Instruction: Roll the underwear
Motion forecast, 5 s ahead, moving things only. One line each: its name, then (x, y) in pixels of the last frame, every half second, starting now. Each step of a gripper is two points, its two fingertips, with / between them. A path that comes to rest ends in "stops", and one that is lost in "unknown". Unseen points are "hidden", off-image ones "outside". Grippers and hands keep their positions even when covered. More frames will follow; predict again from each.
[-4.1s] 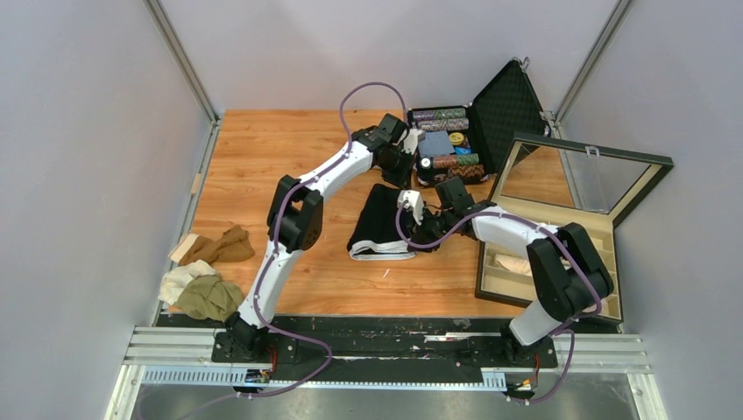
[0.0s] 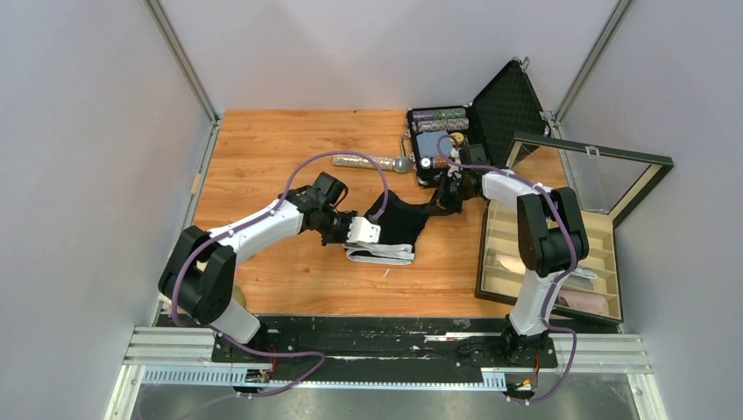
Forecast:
black underwear with white waistband: (391, 229) (391, 229) (391, 229) (390, 229) (390, 230) (387, 229) (385, 228) (382, 227) (379, 227) stops
robot's left gripper: (350, 240)/(350, 241) (358, 207)/(358, 229) (409, 243)/(413, 258) (409, 243)/(414, 254) (413, 250)/(413, 250) (414, 254)/(414, 254) (397, 244)/(400, 257) (358, 248)/(361, 251) (345, 239)/(349, 243) (327, 204)/(328, 215) (329, 200)/(330, 219)
robot's right gripper: (425, 212)/(426, 213) (436, 203)/(447, 208) (429, 209)/(441, 214) (423, 204)/(435, 211) (426, 209)/(429, 211) (426, 211)/(427, 212) (425, 201)/(436, 206) (417, 191)/(420, 191) (419, 215)/(422, 214) (423, 228)/(427, 226) (403, 220)/(406, 203)

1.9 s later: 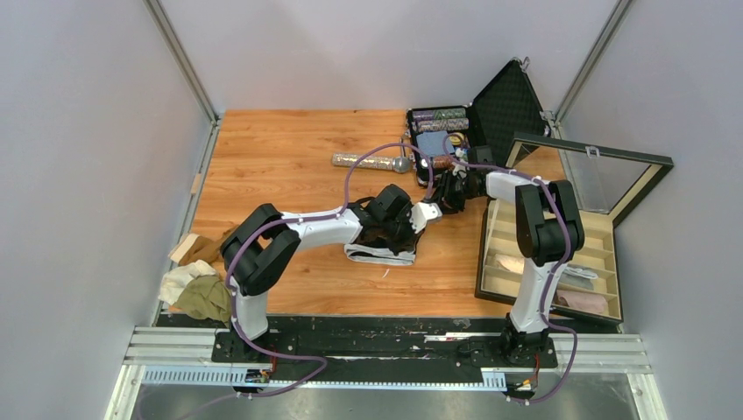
black underwear with white waistband: (390, 230) (387, 229) (385, 228) (382, 227) (380, 227) (377, 226) (375, 225) (372, 224) (369, 224) stops
robot's left gripper: (414, 249)/(414, 249) (414, 252)/(414, 252) (403, 252)/(406, 264) (359, 241)/(363, 246) (347, 244)/(351, 248) (329, 205)/(330, 215) (324, 196)/(325, 215) (342, 242)/(338, 260) (340, 238)/(338, 255) (340, 235)/(339, 253) (349, 245)/(345, 263)
robot's right gripper: (425, 208)/(430, 211) (426, 211)/(427, 212) (423, 204)/(433, 209) (420, 189)/(424, 189) (419, 210)/(422, 209) (416, 232)/(420, 230) (410, 213)/(414, 198) (391, 250)/(386, 231) (390, 247)/(387, 233) (393, 235)/(393, 234) (400, 237)/(399, 235)

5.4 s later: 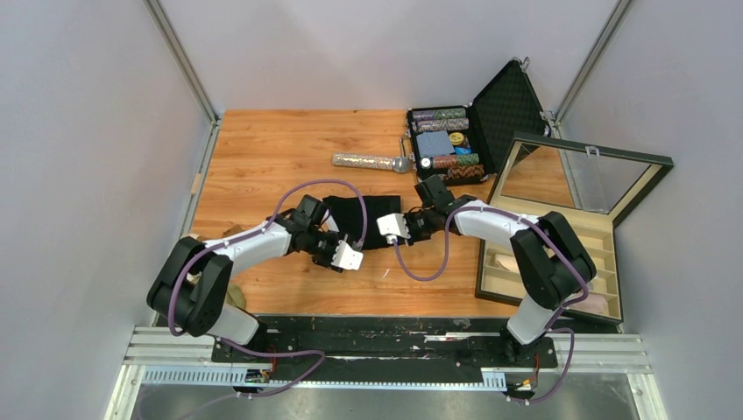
black underwear with white waistband: (362, 222) (363, 223) (364, 224) (365, 226) (366, 227) (367, 229) (368, 230) (370, 232) stops
robot's right gripper: (400, 237)/(399, 235) (404, 241)/(403, 239) (412, 240)/(409, 225) (409, 261)/(405, 243) (400, 251)/(396, 235) (395, 249)/(390, 234) (395, 258)/(392, 242) (397, 244)/(397, 243) (405, 249)/(404, 248) (408, 261)/(403, 251) (410, 269)/(402, 253)

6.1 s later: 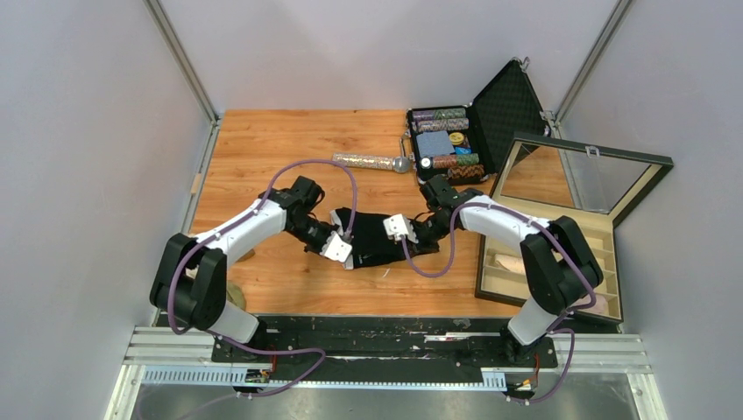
black underwear with white waistband: (375, 239) (388, 249) (391, 251) (392, 250) (397, 247) (392, 243) (386, 253) (374, 242) (368, 239) (360, 237) (354, 235)
robot's left gripper: (341, 254)/(341, 254) (342, 257)/(337, 272) (360, 269)/(353, 281) (364, 277)/(357, 286) (356, 262)/(356, 262) (354, 252)/(354, 252) (348, 269)/(348, 269) (350, 225)/(350, 225) (343, 238)/(343, 238) (333, 239)/(333, 239) (327, 236)/(327, 236)
robot's right gripper: (407, 257)/(407, 256) (416, 272)/(416, 271) (417, 277)/(417, 275) (417, 276)/(416, 275) (417, 274)/(416, 273) (419, 258)/(419, 257) (418, 272)/(418, 271) (414, 238)/(414, 238) (403, 227)/(403, 226) (395, 220)/(395, 220) (386, 220)/(387, 219)

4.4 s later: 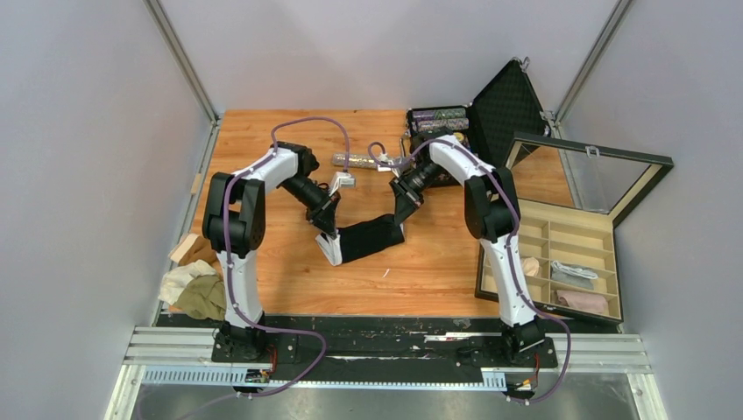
black underwear with white waistband: (361, 238) (354, 236) (353, 234) (352, 232) (352, 232) (353, 233) (357, 239) (360, 242) (363, 235) (363, 225) (361, 221)
robot's left gripper: (335, 237)/(335, 237) (327, 235)/(327, 235) (321, 229)/(324, 232) (317, 200)/(325, 206) (335, 229)/(335, 229) (323, 243)/(327, 243) (325, 202)/(330, 203) (317, 204)/(327, 205) (326, 260)/(334, 257) (343, 203)/(350, 202) (314, 187)/(326, 194)
robot's right gripper: (398, 224)/(398, 224) (388, 222)/(388, 222) (383, 204)/(392, 199) (390, 199)/(398, 185) (364, 204)/(367, 195) (360, 215)/(364, 205) (380, 246)/(387, 237) (382, 233)/(392, 216) (382, 249)/(387, 230) (387, 272)/(393, 254) (405, 225)/(413, 196)

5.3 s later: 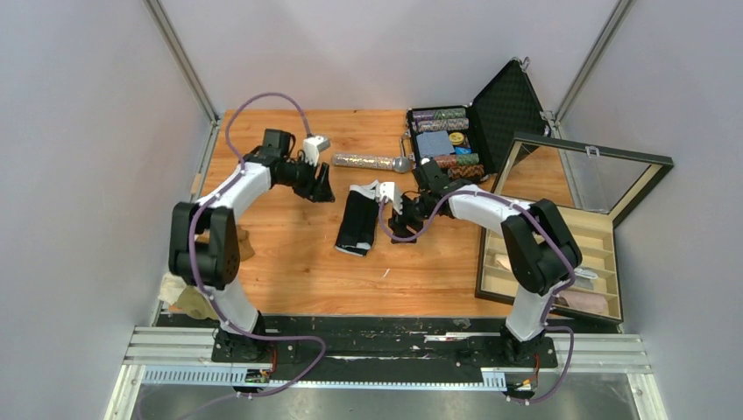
black underwear with white waistband: (360, 218) (360, 221) (362, 227) (362, 230) (362, 230) (362, 227) (362, 223) (362, 221) (361, 220) (365, 230) (370, 244)
robot's left gripper: (322, 193)/(333, 199) (338, 238)/(344, 235) (342, 250)/(352, 249) (340, 248)/(335, 270) (358, 256)/(349, 270) (361, 258)/(359, 260) (362, 254)/(362, 254) (364, 248)/(364, 248) (364, 243)/(363, 248) (339, 212)/(343, 234) (323, 237)/(326, 260)
robot's right gripper: (391, 241)/(392, 225) (378, 240)/(377, 235) (382, 254)/(381, 247) (387, 257)/(386, 244) (393, 263)/(392, 251) (395, 268)/(394, 248) (372, 262)/(371, 238) (370, 262)/(369, 241) (368, 247)/(368, 245) (370, 244)/(369, 242) (379, 271)/(378, 270)

